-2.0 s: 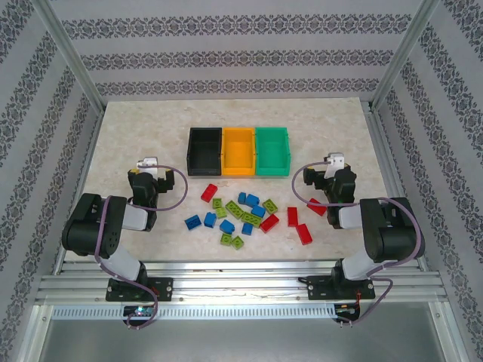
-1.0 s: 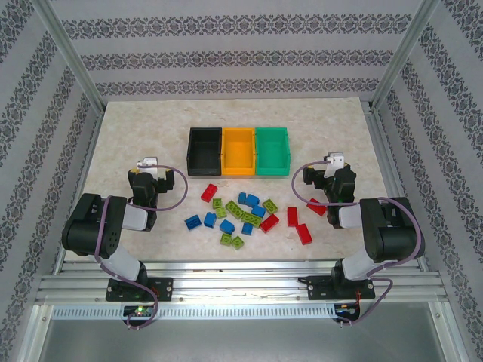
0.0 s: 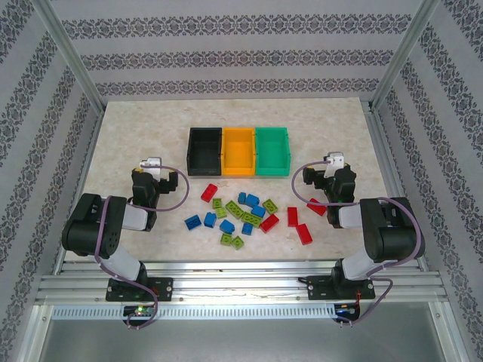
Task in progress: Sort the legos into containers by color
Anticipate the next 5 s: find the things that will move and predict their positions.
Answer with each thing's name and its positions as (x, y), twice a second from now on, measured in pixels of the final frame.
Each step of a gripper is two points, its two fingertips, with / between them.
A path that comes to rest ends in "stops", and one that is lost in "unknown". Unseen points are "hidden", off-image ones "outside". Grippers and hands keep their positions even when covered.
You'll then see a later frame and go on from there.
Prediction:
red lego brick: (209, 192) (209, 192) (209, 192) (209, 192) (209, 192) hidden (209, 192) (207, 193) hidden hidden (198, 153)
robot's left gripper: (144, 168)/(170, 169) (147, 170)/(173, 173) (128, 156)/(156, 153) (148, 186)/(167, 175) (182, 212)/(202, 202) (191, 198)/(214, 198) (199, 190)/(217, 194) (203, 194)/(211, 197) (205, 171)/(212, 173) (197, 157)/(213, 156) (188, 186)/(204, 185)
robot's right gripper: (309, 164)/(335, 163) (308, 166)/(334, 164) (313, 160)/(339, 162) (274, 183)/(297, 181) (269, 183)/(293, 180) (268, 184)/(292, 180) (268, 184)/(291, 180) (267, 183)/(291, 180) (267, 183)/(291, 179) (267, 183)/(291, 179) (259, 184)/(281, 180)

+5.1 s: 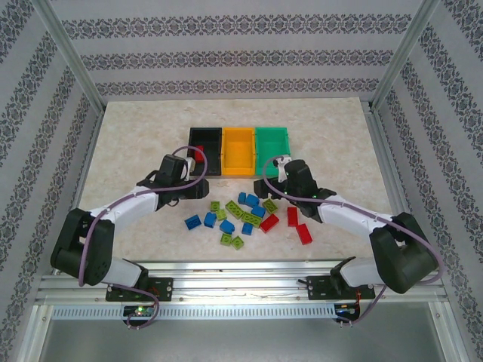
blue lego brick: (252, 201) hidden hidden hidden hidden hidden hidden (269, 144) stops
robot's left gripper: (189, 187)/(205, 187) (192, 181)/(207, 181) (194, 184)/(208, 183) (189, 181)/(203, 180) (187, 181)/(202, 180) (187, 181)/(202, 180) (187, 181)/(201, 180) (187, 180)/(201, 179) (183, 180)/(198, 178) (170, 182)/(184, 178) (163, 185)/(176, 179)
robot's right gripper: (256, 184)/(277, 180) (247, 201)/(266, 196) (243, 200)/(258, 194) (245, 203)/(259, 197) (250, 204)/(257, 200) (262, 173)/(270, 171) (268, 170)/(287, 168) (296, 197)/(313, 199) (287, 216)/(302, 216) (286, 214)/(293, 213) (235, 171)/(242, 170)

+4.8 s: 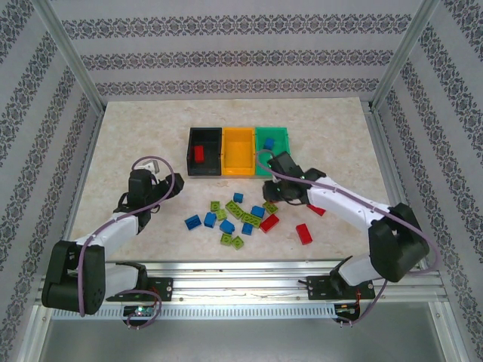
red lego brick: (316, 207) hidden (316, 207) (316, 207) (316, 207) hidden hidden hidden hidden (199, 160) (199, 160)
robot's right gripper: (268, 193)/(275, 193) (208, 151)/(216, 150) (225, 172)/(237, 170) (294, 191)/(310, 195) (312, 196)/(333, 208) (306, 199)/(326, 208) (301, 201)/(315, 206) (262, 180)/(277, 181) (202, 144)/(219, 142) (210, 164)/(229, 161) (247, 204)/(266, 199)

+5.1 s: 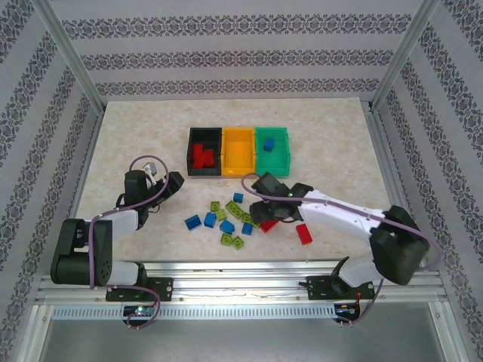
red lego brick: (303, 234) (303, 234) (302, 234) (298, 233) hidden hidden hidden (211, 148) stops
robot's right gripper: (256, 213)/(276, 209) (289, 229)/(309, 230) (296, 234)/(310, 237) (293, 234)/(301, 234) (267, 212)/(274, 212) (225, 170)/(232, 170) (207, 142)/(214, 142) (207, 155)/(221, 152) (237, 196)/(251, 193) (258, 222)/(271, 219) (255, 229)/(268, 225)

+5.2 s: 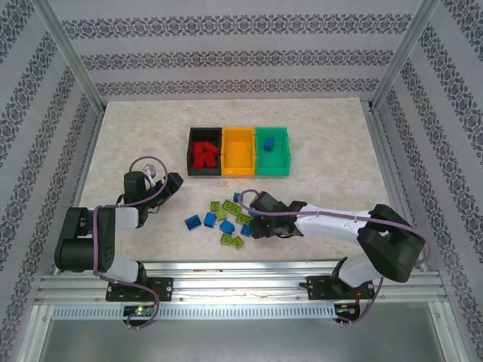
red lego brick: hidden hidden (212, 175) (207, 185) hidden hidden hidden hidden hidden hidden hidden
long blue lego brick: (192, 222) (192, 222) (192, 222) (192, 222) (192, 222) (192, 222) (189, 227) (186, 232) stops
robot's right gripper: (255, 229)/(269, 226) (258, 228)/(264, 227) (239, 203)/(244, 201) (202, 161)/(209, 160) (201, 169)/(210, 168) (204, 209)/(220, 199) (197, 212)/(212, 199) (195, 211)/(209, 199) (197, 204)/(208, 195) (192, 139)/(208, 133) (197, 159)/(214, 151)

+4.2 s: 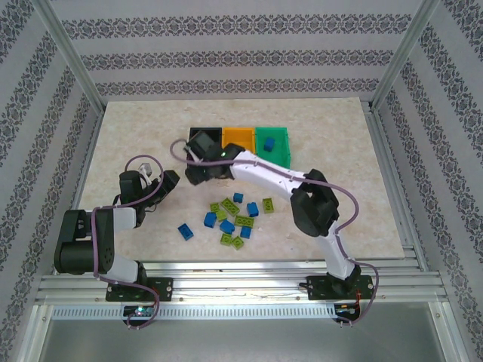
robot's left gripper: (167, 186)/(178, 175) (167, 186)/(177, 175) (166, 186)/(176, 175) (164, 186)/(175, 176) (162, 193)/(173, 183) (173, 226)/(190, 214) (174, 231)/(193, 223) (176, 232)/(195, 229) (182, 231)/(192, 231) (189, 215)/(196, 215) (235, 173)/(242, 173)
robot's right gripper: (194, 175)/(206, 168) (193, 142)/(210, 136) (204, 174)/(221, 164) (253, 192)/(271, 184) (255, 191)/(274, 184) (253, 192)/(271, 186) (252, 193)/(271, 187) (253, 192)/(271, 186) (254, 190)/(273, 185) (260, 184)/(279, 181) (285, 176)/(304, 181)

